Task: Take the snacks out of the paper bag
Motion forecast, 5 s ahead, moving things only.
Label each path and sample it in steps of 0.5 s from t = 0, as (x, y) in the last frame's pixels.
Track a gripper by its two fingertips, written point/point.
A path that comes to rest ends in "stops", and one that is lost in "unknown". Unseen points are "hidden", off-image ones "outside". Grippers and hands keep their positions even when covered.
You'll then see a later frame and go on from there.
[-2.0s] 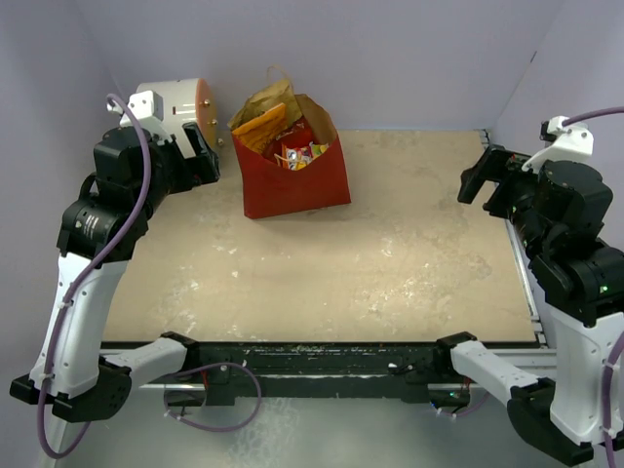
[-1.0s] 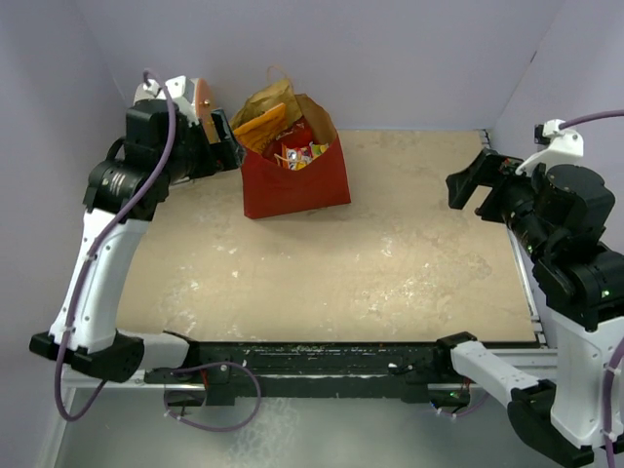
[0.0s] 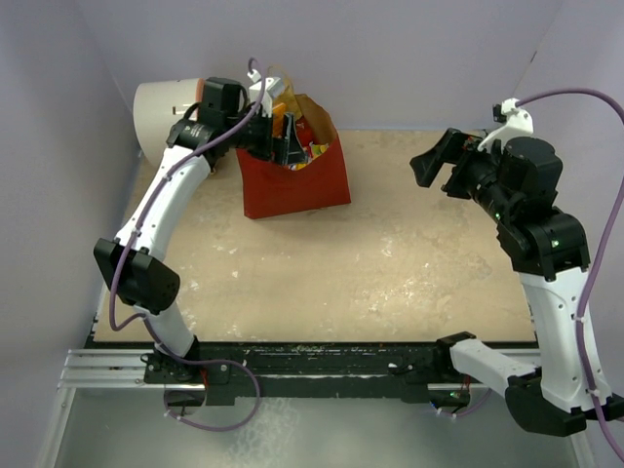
red paper bag: (293, 164) (293, 164) (306, 196) (312, 213) (312, 213) (312, 213) (319, 213) (339, 231) (340, 237) (330, 233) (323, 228)
orange Kettle chips bag: (261, 132) hidden (278, 154) (279, 189) (279, 186) (279, 186) (288, 196) (325, 228) (330, 237) (315, 229) (300, 222)
tan and teal chips bag: (265, 113) (265, 113) (270, 142) (270, 172) (271, 170) (271, 170) (280, 184) (320, 211) (324, 217) (305, 210) (287, 206)
small red snack packet: hidden hidden hidden (352, 214) (352, 214) (352, 214) (352, 224) (366, 239) (370, 240) (362, 234) (354, 225)
Fox's candy bag: (297, 158) (297, 158) hidden (319, 205) (319, 205) (319, 205) (324, 210) (344, 222) (344, 227) (332, 225) (319, 223)
yellow snack packet: (318, 153) (318, 153) hidden (346, 202) (346, 202) (346, 202) (349, 206) (364, 223) (365, 227) (355, 222) (345, 215)
small orange snack packet: hidden hidden hidden hidden hidden hidden (358, 239) (356, 258) (354, 263) (349, 258) (343, 252)
robot's left gripper: (283, 151)/(307, 159) (299, 168)/(300, 168) (355, 204)/(355, 204) (282, 140)/(316, 146) (246, 141)/(269, 135) (276, 132)/(282, 130) (287, 135)/(287, 135) (364, 176)/(364, 176) (326, 153)/(326, 153) (292, 151)/(292, 151) (279, 151)/(279, 151)
robot's right gripper: (415, 159)/(452, 166) (419, 158)/(457, 166) (418, 160)/(456, 168) (411, 175)/(447, 184) (385, 179)/(417, 185) (375, 189)/(402, 193) (366, 205)/(392, 215) (376, 240)/(385, 247) (403, 262)/(435, 274) (389, 271)/(416, 287) (385, 226)/(385, 226)

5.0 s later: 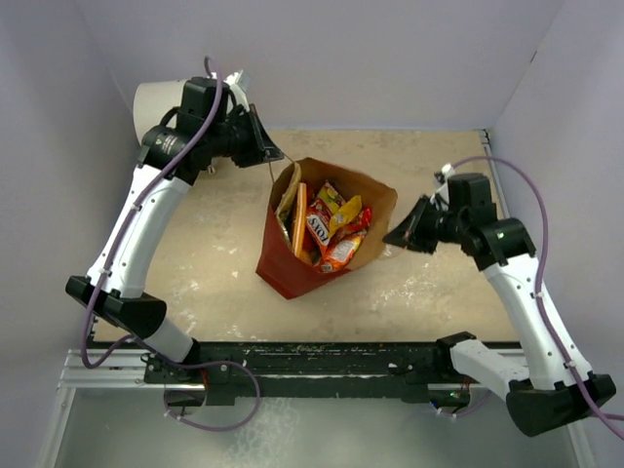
red paper bag: (323, 227) (329, 243) (321, 226) (319, 223) (317, 225) (315, 228) (312, 229) (308, 230) stops
orange Kettle chips bag: (299, 221) (304, 239) (291, 229) (293, 227) (292, 229) (292, 232) (315, 195) (351, 137) (474, 159) (435, 231) (438, 264)
tan and teal chips bag: (287, 205) (288, 224) (276, 221) (276, 218) (273, 220) (271, 222) (268, 224) (262, 226) stops
small red snack packet: (354, 225) (362, 228) (352, 210) (344, 208) (338, 213) (332, 219) (330, 218) stops
Fox's candy bag: (319, 222) (327, 240) (318, 227) (317, 226) (315, 228) (313, 231) (308, 231) (300, 230) stops
yellow snack packet: (345, 214) (350, 221) (340, 206) (333, 206) (329, 210) (325, 215) (321, 214) (315, 211) stops
small orange snack packet: (342, 252) (359, 255) (354, 235) (348, 233) (346, 234) (344, 235) (341, 235) (336, 236) stops
robot's left gripper: (281, 152)/(281, 152) (264, 151)/(264, 151) (261, 173)/(261, 173) (254, 189)/(254, 189) (249, 188)/(249, 188) (249, 188)/(249, 188) (249, 188)/(249, 188) (239, 187)/(239, 187) stops
robot's right gripper: (385, 238)/(385, 238) (387, 187)/(387, 187) (384, 184)/(384, 184) (379, 177)/(393, 179) (326, 158)/(353, 150) (275, 230)/(292, 221) (287, 231)/(287, 231) (300, 153)/(300, 153) (472, 99)/(472, 99) (468, 196)/(468, 196) (446, 226)/(446, 226)

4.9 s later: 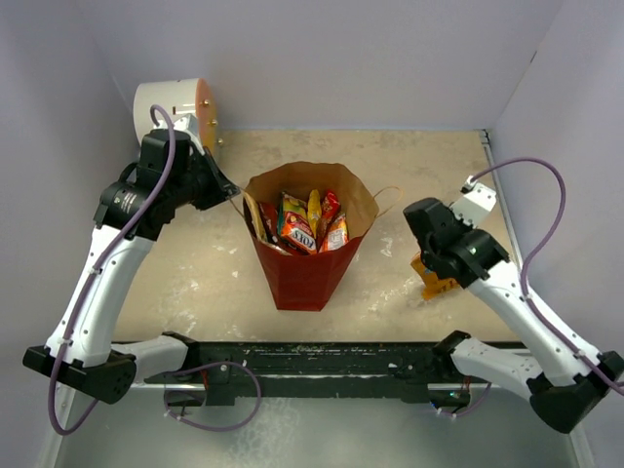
orange Kettle chips bag: (439, 267) (435, 243) (432, 220) (430, 210) stops
tan and teal chips bag: (260, 227) (260, 227) (260, 227) (260, 227) (262, 227) (262, 227) (265, 229) (276, 231) (284, 212) (379, 157) (481, 163)
small red snack packet: (328, 214) (328, 214) (328, 214) (328, 215) (329, 215) (327, 218) (325, 220) (323, 222) (320, 221) (315, 223) (314, 223)
Fox's candy bag: (297, 230) (297, 230) (297, 230) (297, 230) (298, 231) (297, 233) (298, 234) (299, 235) hidden (280, 239) (280, 239)
yellow snack packet: (313, 211) (313, 211) (313, 211) (313, 211) (314, 213) (312, 215) (312, 216) (312, 218) hidden (299, 219) (299, 219)
small orange snack packet: (334, 236) (334, 236) (334, 236) (334, 236) (335, 236) (334, 238) (334, 240) (334, 243) (327, 245) (322, 247) (322, 248)
robot's right gripper: (444, 230)/(444, 230) (430, 163)/(436, 168) (417, 154)/(434, 165) (413, 158)/(434, 165) (293, 188)/(311, 182) (259, 205)/(278, 200) (254, 223)/(270, 217) (262, 233)/(263, 233) (269, 207)/(269, 207) (353, 123)/(353, 123) (492, 122)/(492, 122)

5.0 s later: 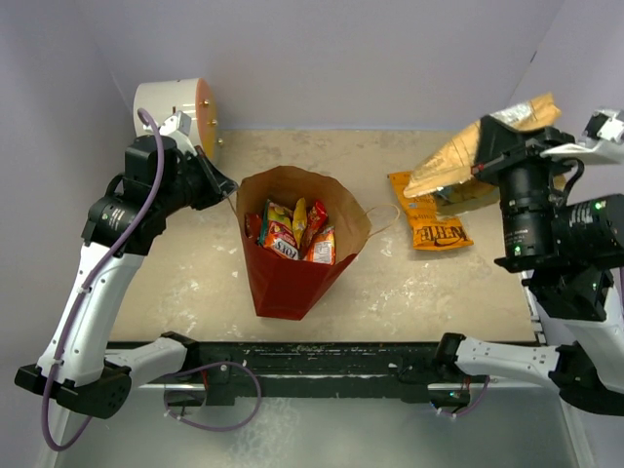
red paper bag: (297, 237) (294, 237) (293, 237) (288, 237) (285, 237) (285, 237) (285, 237) (285, 237) (288, 237) (292, 238) (276, 239)
orange Kettle chips bag: (430, 210) (430, 210) (430, 210) (430, 209) (426, 201) (419, 191) stops
tan and teal chips bag: (483, 158) (457, 220) (450, 230) (450, 235) (446, 221) (441, 207) stops
small red snack packet: (314, 223) (312, 221) (311, 221) (309, 221) (307, 220) (307, 220) (307, 220) (307, 220) (308, 220) (310, 220) (299, 225)
Fox's candy bag: (280, 239) (278, 241) (277, 241) (275, 241) (274, 241) (274, 241) (274, 241) (274, 241) (275, 242) (276, 243) (263, 233)
yellow snack packet: (299, 219) (297, 219) (297, 219) (294, 219) (293, 218) (293, 218) (293, 218) (293, 218) (293, 218) (295, 219) (285, 220)
small orange snack packet: (322, 248) (319, 248) (318, 248) (316, 246) (314, 246) (314, 246) (314, 246) (314, 246) (315, 246) (317, 248) (302, 250)
robot's left gripper: (236, 184)/(236, 184) (238, 185)/(238, 185) (239, 188)/(239, 188) (242, 191)/(242, 191) (243, 192)/(243, 192) (244, 189)/(244, 189) (242, 187)/(242, 187) (245, 187)/(245, 187) (251, 187)/(252, 187) (253, 182)/(253, 182) (238, 174)/(238, 174)
robot's right gripper: (483, 112)/(483, 112) (462, 175)/(462, 175) (444, 202)/(444, 202) (455, 212)/(455, 212) (449, 188)/(449, 188) (442, 168)/(442, 170) (417, 153)/(429, 177) (407, 156)/(430, 174) (344, 180)/(368, 186) (361, 213)/(370, 214) (335, 226)/(335, 226)

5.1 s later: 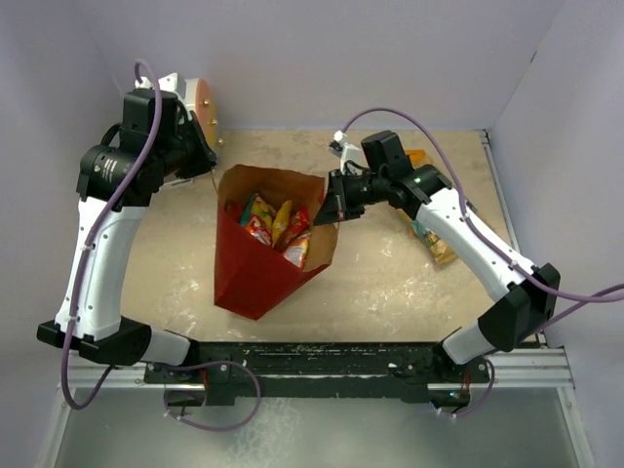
red paper bag: (270, 239) (251, 249) (249, 254) (268, 228) (246, 195) (262, 213) (268, 224) stops
small red snack packet: (295, 226) (269, 232) (277, 243) (295, 219) (276, 201) (286, 214) (291, 222) stops
Fox's candy bag: (257, 229) (237, 235) (242, 249) (259, 213) (241, 191) (250, 205) (260, 211) (261, 212) stops
yellow snack packet: (281, 220) (255, 226) (264, 236) (281, 213) (270, 189) (279, 201) (286, 210) (287, 212) (287, 212) (290, 210) (292, 210)
small orange snack packet: (296, 251) (270, 259) (265, 278) hidden (259, 223) (270, 238) (275, 246) stops
robot's left gripper: (217, 157)/(217, 157) (244, 174)/(244, 174) (272, 202)/(272, 202) (243, 130)/(243, 130) (222, 107)/(222, 107) (262, 166)/(262, 166) (261, 169)/(261, 169) (262, 171)/(262, 171) (262, 175)/(262, 175) (260, 179)/(260, 179) (259, 181)/(259, 181)
robot's right gripper: (314, 222)/(314, 222) (309, 277)/(309, 277) (304, 306)/(304, 305) (304, 237)/(304, 237) (280, 228)/(280, 228) (315, 278)/(317, 278) (332, 262)/(359, 252) (296, 253)/(308, 225) (289, 260)/(289, 237) (285, 246)/(285, 229) (282, 231)/(282, 231)

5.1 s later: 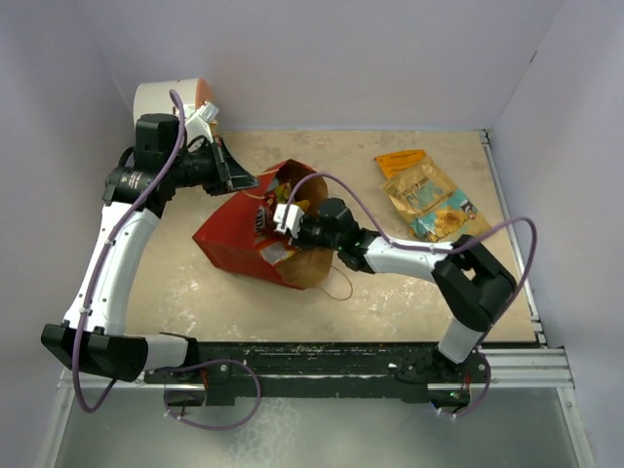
small red snack packet: (290, 226) (295, 234) (337, 229) (389, 221) (442, 213) (441, 208) stops
yellow snack packet: (293, 210) (291, 222) (289, 226) (287, 231) (285, 235) (285, 235) (285, 235) (285, 235) (285, 235) hidden hidden
small orange snack packet: (277, 251) (277, 252) (275, 254) (273, 256) (271, 259) stops
robot's left gripper: (258, 182)/(258, 182) (255, 179)/(255, 179) (247, 181)/(247, 181) (248, 185)/(248, 185) (252, 197)/(252, 197) (253, 192)/(253, 192) (255, 199)/(255, 199) (253, 197)/(253, 197) (250, 198)/(250, 198) (249, 203)/(249, 203) (249, 202)/(249, 202)
robot's right gripper: (282, 232)/(282, 232) (296, 229)/(296, 229) (369, 199)/(369, 199) (428, 174)/(428, 174) (454, 195)/(454, 195) (394, 181)/(414, 183) (342, 217)/(360, 208) (287, 269)/(289, 246) (278, 262)/(277, 243) (277, 247)/(278, 228) (271, 241)/(271, 230)

